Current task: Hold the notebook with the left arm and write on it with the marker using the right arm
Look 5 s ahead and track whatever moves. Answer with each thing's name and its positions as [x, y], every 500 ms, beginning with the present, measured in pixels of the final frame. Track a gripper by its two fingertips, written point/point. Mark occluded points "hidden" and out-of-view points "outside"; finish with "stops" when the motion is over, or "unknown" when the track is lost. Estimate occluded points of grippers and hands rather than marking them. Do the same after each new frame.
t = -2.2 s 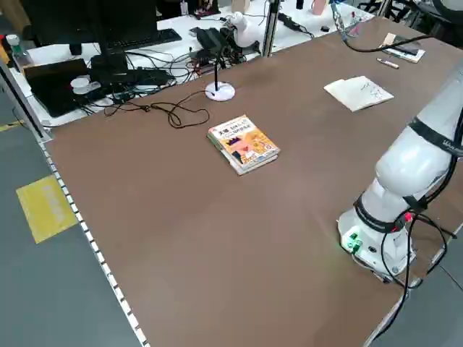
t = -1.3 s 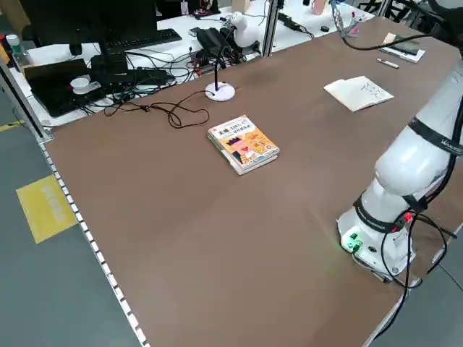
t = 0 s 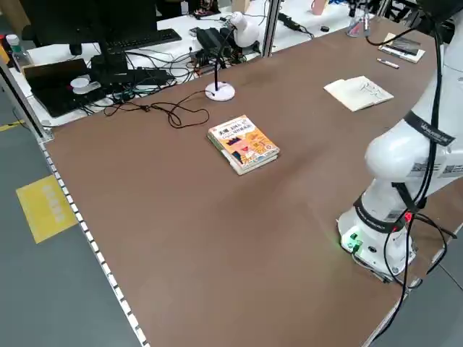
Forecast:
left gripper: [352, 17]/[373, 13] [352, 30]/[373, 26] [350, 41]/[371, 39] [348, 52]/[367, 50] [346, 64]/[363, 62] [343, 71]/[360, 69] [340, 78]/[358, 76] [337, 83]/[355, 81] [334, 86]/[352, 84] [331, 88]/[348, 86] [327, 89]/[344, 87]

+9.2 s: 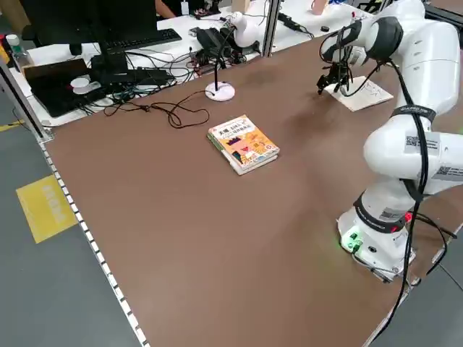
right gripper: outside outside outside [395, 30]/[406, 23] [391, 41]/[402, 35] [388, 51]/[399, 44] [386, 57]/[397, 51] [385, 63]/[396, 56] [385, 64]/[395, 58] stops

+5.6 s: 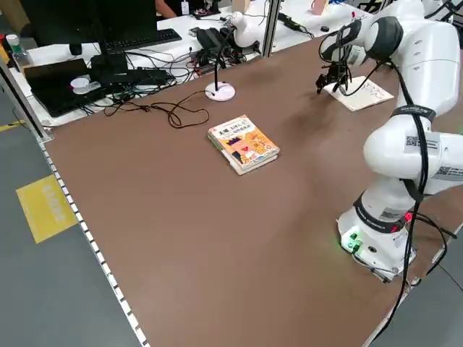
right gripper: [388, 65]/[391, 62] [388, 65]/[391, 62] [388, 65]/[391, 62] [388, 63]/[391, 60] [390, 54]/[393, 51] [391, 48]/[394, 45] [389, 50]/[392, 47] [387, 52]/[390, 50] [384, 54]/[388, 54] [382, 56]/[385, 58] [381, 59]/[384, 61]

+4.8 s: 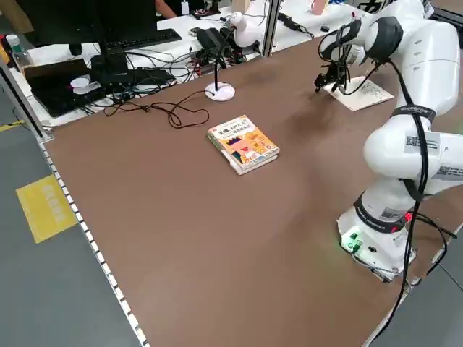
white marker pen: [381, 60] [381, 62] [382, 65] [381, 69] [381, 73] [381, 76] stops
right gripper: [381, 58]/[384, 60] [381, 60]/[385, 62] [382, 63]/[385, 65] [381, 67]/[385, 69] [381, 70]/[384, 72] [381, 73]/[384, 75] stops

